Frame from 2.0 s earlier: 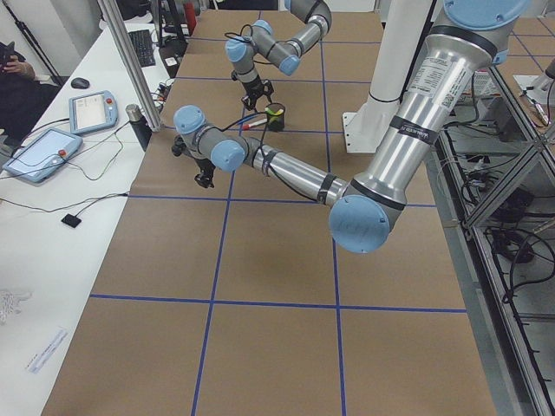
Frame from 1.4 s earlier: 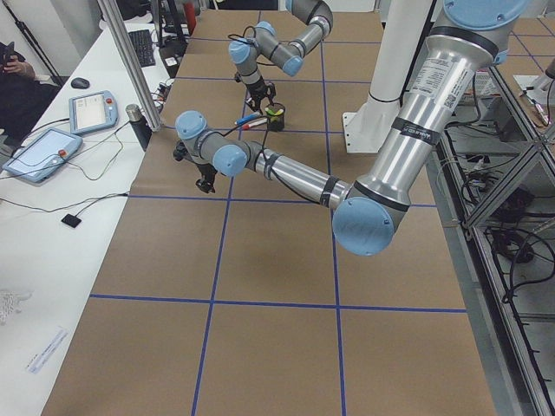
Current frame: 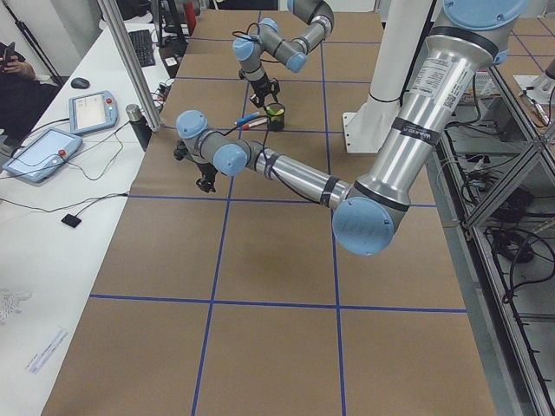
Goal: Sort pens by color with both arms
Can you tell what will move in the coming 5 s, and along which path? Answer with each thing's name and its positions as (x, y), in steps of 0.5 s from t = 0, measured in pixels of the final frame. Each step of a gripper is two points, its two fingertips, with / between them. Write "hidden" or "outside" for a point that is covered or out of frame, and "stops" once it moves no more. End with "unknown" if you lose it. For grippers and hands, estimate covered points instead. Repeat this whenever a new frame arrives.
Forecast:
green highlighter pen: (275, 117) (275, 117) (275, 117) (275, 117) (275, 117) (275, 116) (275, 115) (274, 108) (269, 101) (254, 95) (244, 97)
robot's right gripper: (266, 111)/(276, 102) (268, 110)/(275, 105) (271, 109)/(273, 107) (271, 109)/(274, 107) (270, 111)/(276, 106) (272, 113)/(279, 107) (275, 112)/(277, 110) (274, 109)/(277, 107) (272, 95)/(275, 93) (262, 82)/(265, 80) (240, 92)/(242, 91)

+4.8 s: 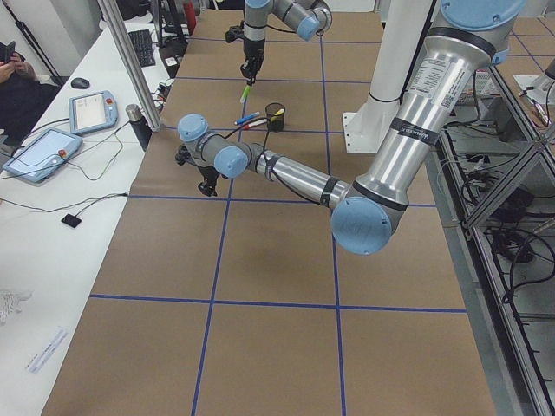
green highlighter pen: (246, 92) (240, 105) (234, 117) (237, 121) (241, 124) (246, 127) (252, 131) stops
robot's left gripper: (215, 195)/(225, 179) (219, 201)/(228, 185) (219, 208)/(228, 192) (220, 212)/(229, 196) (221, 213)/(229, 196) (220, 212)/(229, 196) (219, 209)/(228, 192) (218, 188)/(224, 171) (233, 158)/(238, 141) (249, 134)/(256, 118) (259, 115)/(269, 100)
robot's right gripper: (250, 85)/(253, 83) (232, 100)/(233, 97) (237, 111)/(236, 109) (245, 118)/(244, 116) (247, 118)/(245, 116) (249, 117)/(247, 113) (255, 113)/(249, 102) (251, 89)/(247, 79) (241, 69)/(239, 59) (233, 51)/(234, 41) (231, 43)/(234, 34)

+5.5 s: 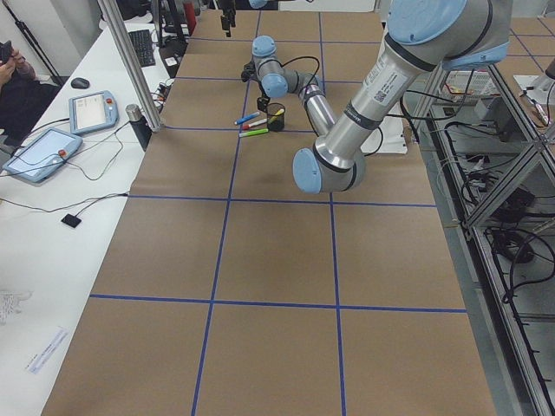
yellow highlighter pen: (276, 117) (276, 117) (276, 117) (276, 117) (276, 117) (276, 117) (276, 117) (276, 115) (275, 106) (267, 106) (260, 106)
robot's left gripper: (271, 112)/(281, 98) (279, 114)/(288, 103) (281, 114)/(289, 105) (280, 115)/(286, 107) (280, 115)/(285, 109) (281, 113)/(284, 110) (281, 113)/(283, 110) (282, 109)/(284, 107) (281, 100)/(283, 97) (270, 92)/(272, 89) (265, 98)/(266, 95)

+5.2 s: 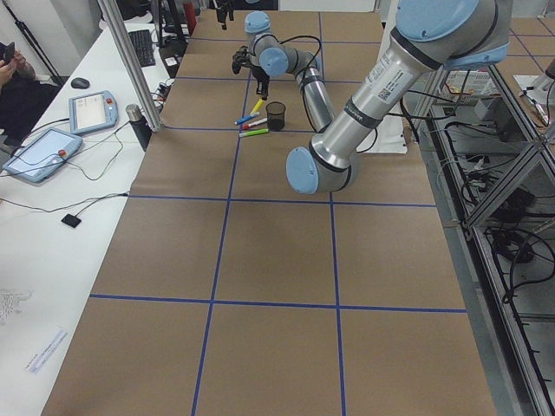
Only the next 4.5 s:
yellow highlighter pen: (257, 107) (250, 115) (242, 123) (244, 126) (247, 128) (251, 133) (254, 137) stops
robot's left gripper: (264, 100)/(265, 97) (259, 108)/(258, 105) (250, 116)/(249, 113) (254, 120)/(253, 117) (254, 122)/(253, 118) (254, 127)/(253, 112) (235, 126)/(237, 108) (195, 160)/(206, 141) (177, 226)/(193, 200) (196, 280)/(210, 248)
robot's right gripper: (226, 30)/(233, 22) (226, 31)/(233, 22) (226, 31)/(233, 23) (226, 31)/(233, 23) (226, 31)/(233, 23) (225, 31)/(232, 23) (221, 24)/(226, 18) (225, 14)/(227, 8) (241, 3)/outside (265, 3)/outside

